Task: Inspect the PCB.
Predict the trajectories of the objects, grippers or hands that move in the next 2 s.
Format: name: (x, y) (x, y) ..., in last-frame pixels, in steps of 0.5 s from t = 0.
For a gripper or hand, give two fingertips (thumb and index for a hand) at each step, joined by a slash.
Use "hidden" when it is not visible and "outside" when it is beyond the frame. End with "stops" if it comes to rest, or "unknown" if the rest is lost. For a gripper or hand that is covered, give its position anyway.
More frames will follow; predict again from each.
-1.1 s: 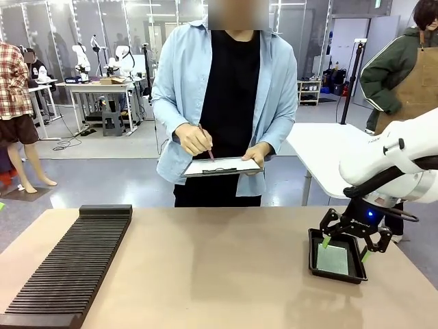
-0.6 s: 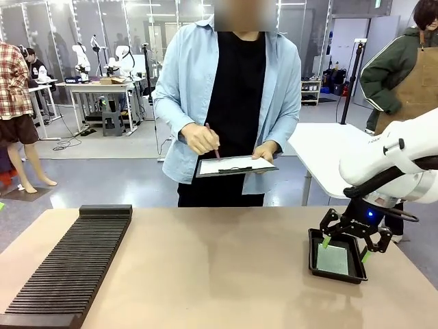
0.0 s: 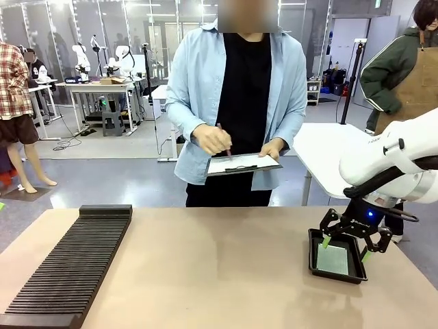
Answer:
clipboard with white paper: (242, 164) (248, 166) (255, 168) (235, 169) (223, 169)
red pen: (225, 142) (190, 143) (155, 145) (147, 142) (165, 140)
hand on the left: (229, 140)/(229, 147) (189, 141)/(194, 147) (149, 141)/(159, 146) (140, 131)/(159, 141) (158, 125)/(182, 138)
hand on the right: (259, 156)/(266, 167) (262, 156)/(268, 166) (264, 156)/(269, 164) (247, 156)/(253, 164) (241, 158)/(248, 168)
robot's right gripper: (360, 260)/(325, 246) (377, 233)/(340, 216) outside/(412, 185) outside/(435, 183) outside/(433, 183)

